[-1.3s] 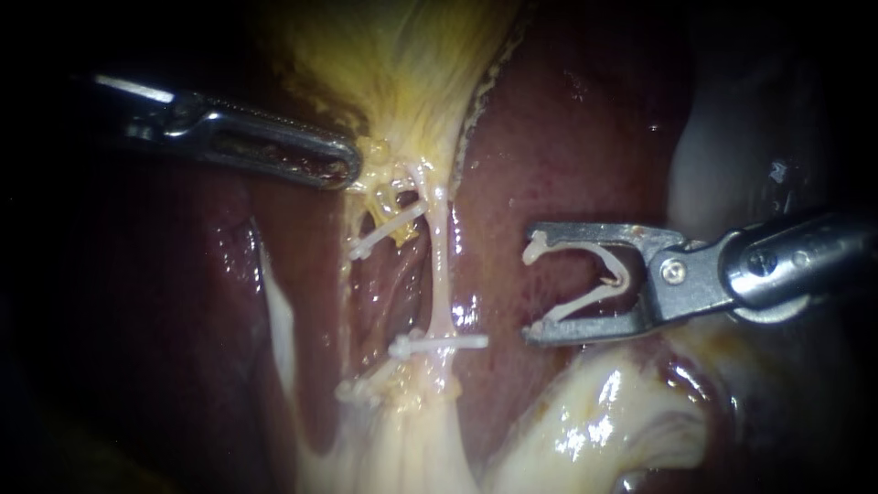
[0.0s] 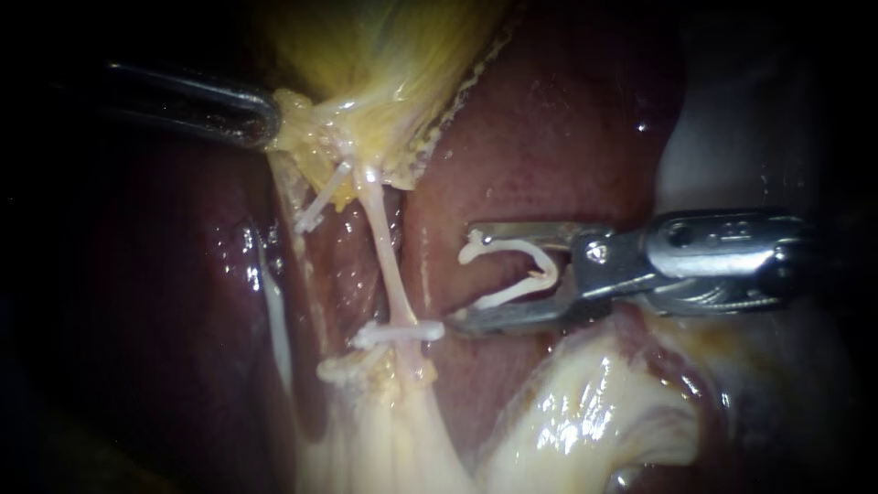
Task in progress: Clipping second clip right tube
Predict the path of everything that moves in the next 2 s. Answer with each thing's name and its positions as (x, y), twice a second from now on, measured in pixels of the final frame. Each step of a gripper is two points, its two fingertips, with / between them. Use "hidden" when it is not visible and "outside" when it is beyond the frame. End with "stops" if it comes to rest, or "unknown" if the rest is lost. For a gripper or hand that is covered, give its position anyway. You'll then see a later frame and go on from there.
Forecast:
white surgical clip: (508, 277) (442, 293) (403, 309) (403, 323) (401, 332)
right gripper: (469, 232)/(447, 324) (407, 260)/(388, 342) (364, 284)/(355, 358) (350, 305)/(356, 369) (346, 333)/(338, 366)

